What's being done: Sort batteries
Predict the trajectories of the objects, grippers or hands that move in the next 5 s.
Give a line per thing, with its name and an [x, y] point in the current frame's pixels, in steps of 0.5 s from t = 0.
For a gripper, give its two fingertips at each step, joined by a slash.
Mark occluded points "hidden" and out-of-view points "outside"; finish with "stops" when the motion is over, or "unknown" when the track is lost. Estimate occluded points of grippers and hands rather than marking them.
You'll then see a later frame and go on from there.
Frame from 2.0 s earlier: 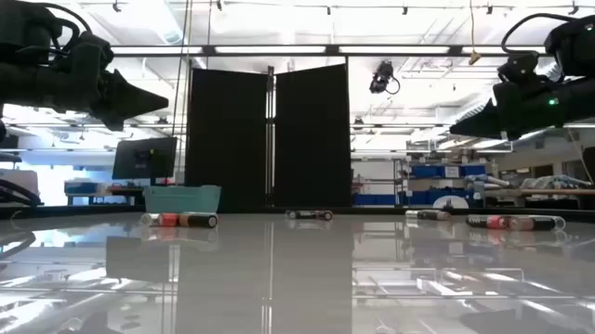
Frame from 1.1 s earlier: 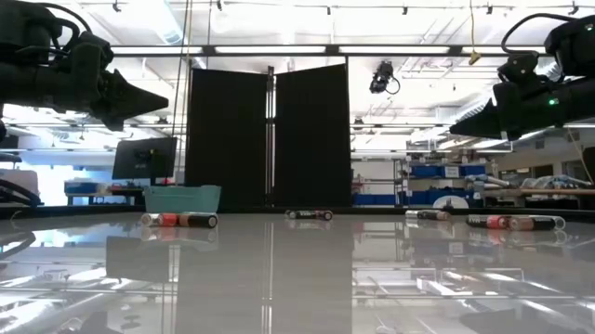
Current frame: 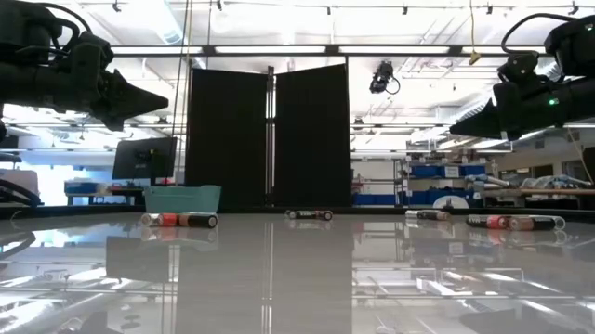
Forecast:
silver and black battery: [197, 217] [197, 217] [197, 217] [197, 217] [197, 217] [197, 217] [197, 217] [197, 217] [197, 217] [206, 203] [219, 184]
robot's left gripper: [168, 104]/[168, 103] [168, 104]/[168, 103] [169, 92]/[169, 91] [168, 80]/[168, 79] [167, 27]/[166, 26] [211, 48]/[210, 47] [220, 118]/[220, 117] [207, 172]/[202, 169] [192, 215]/[184, 215] [197, 220]/[190, 222] [215, 211]/[214, 212]

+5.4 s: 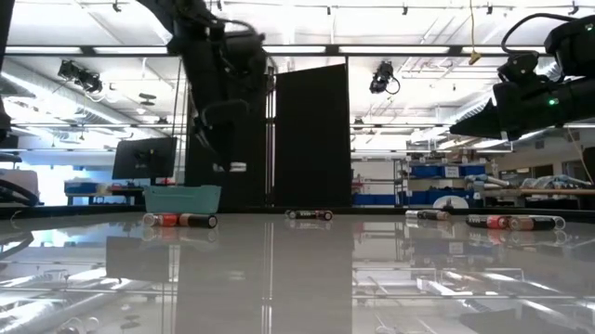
silver and black battery: [230, 167] [192, 178] hidden hidden hidden hidden hidden hidden hidden hidden hidden
robot's left gripper: [222, 167]/[223, 167] [188, 179]/[191, 179] [183, 204]/[186, 204] [187, 201]/[194, 202] [211, 151]/[218, 151] [277, 118]/[281, 114] [273, 108]/[275, 104] [273, 108]/[275, 104] [272, 118]/[274, 115] stops
robot's right gripper: [450, 132]/[450, 133] [449, 129]/[450, 129] [449, 129]/[450, 129] [449, 129]/[450, 129] [449, 129]/[450, 129] [449, 129]/[450, 129] [448, 126]/[449, 126] [447, 112]/[448, 113] [438, 101]/[438, 102] [408, 91]/[408, 93] [349, 127]/[357, 135]

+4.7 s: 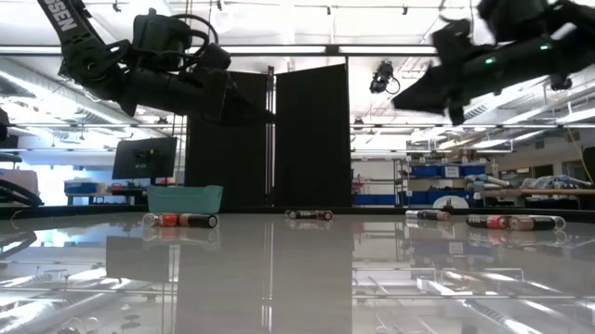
copper and black battery: [324, 215] [324, 215] [325, 215] [328, 213] [331, 207] [395, 161] [482, 137] hidden hidden hidden hidden
small copper-tipped battery: hidden hidden hidden hidden [337, 213] [348, 213] [361, 213] [373, 213] [385, 213] [395, 213] [404, 213]
robot's right gripper: [389, 105]/[391, 109] [322, 148]/[336, 156] [318, 199]/[337, 204] [324, 218]/[339, 221] [333, 215]/[338, 216] [376, 146]/[381, 150] outside outside outside outside outside

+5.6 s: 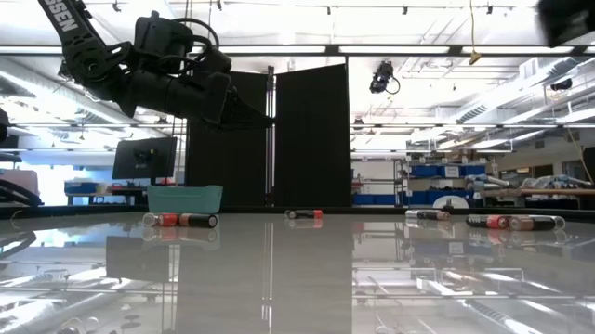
copper and black battery: [533, 224] [533, 224] [533, 224] [533, 224] [533, 224] [514, 196] [584, 88] hidden hidden hidden hidden
robot's left gripper: [270, 123]/[272, 121] [270, 124]/[272, 122] [268, 128]/[270, 126] [268, 128]/[271, 126] [267, 132]/[269, 131] [267, 134]/[269, 132] [267, 134]/[268, 132] [267, 134]/[269, 132] [267, 134]/[269, 132] [267, 134]/[269, 132] [264, 154]/[263, 151]
robot's right gripper: outside [528, 163]/[517, 165] [528, 198]/[507, 197] [536, 214]/[515, 211] [552, 244]/[529, 239] [518, 196]/[511, 196] outside outside outside outside outside

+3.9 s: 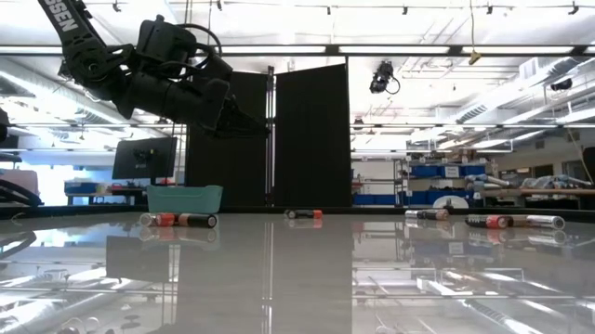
red and black battery: [308, 214] [308, 214] [308, 214] [308, 214] [308, 214] [308, 214] [308, 214] [308, 214] [308, 214] [316, 181] [269, 129]
dark battery with silver end: [289, 213] [289, 213] [289, 213] [289, 213] [289, 213] [289, 213] [289, 213] [289, 213] [289, 213] [279, 213] [262, 214]
robot's left gripper: [267, 134]/[269, 132] [267, 134]/[269, 132] [268, 150]/[268, 147] [269, 140]/[269, 138] [299, 166]/[299, 166] [303, 199]/[304, 199] [306, 208]/[309, 209] [310, 206]/[314, 205] [310, 215]/[312, 215] [317, 187]/[318, 187] [300, 117]/[301, 116]
robot's right gripper: outside outside outside [458, 165]/[458, 165] [423, 174]/[423, 174] [417, 181]/[417, 181] [410, 176]/[410, 176] [408, 175]/[408, 175] [407, 174]/[407, 174] [407, 174]/[407, 174] [395, 165]/[395, 165]

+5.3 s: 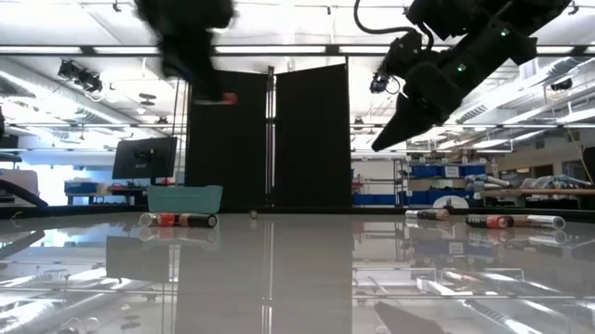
silver battery: [154, 219] [154, 219] [154, 219] [154, 219] [154, 219] [154, 219] [154, 219] [154, 219] [154, 219] [143, 219] [136, 219]
robot's left gripper: [217, 102]/[218, 100] [33, 59]/[36, 53] outside outside outside outside [54, 93]/[75, 91] [148, 161]/[165, 160] [148, 193]/[167, 189] [140, 219]/[159, 218] [136, 223]/[150, 224]
robot's right gripper: [373, 149]/[373, 149] [356, 139]/[356, 139] stops

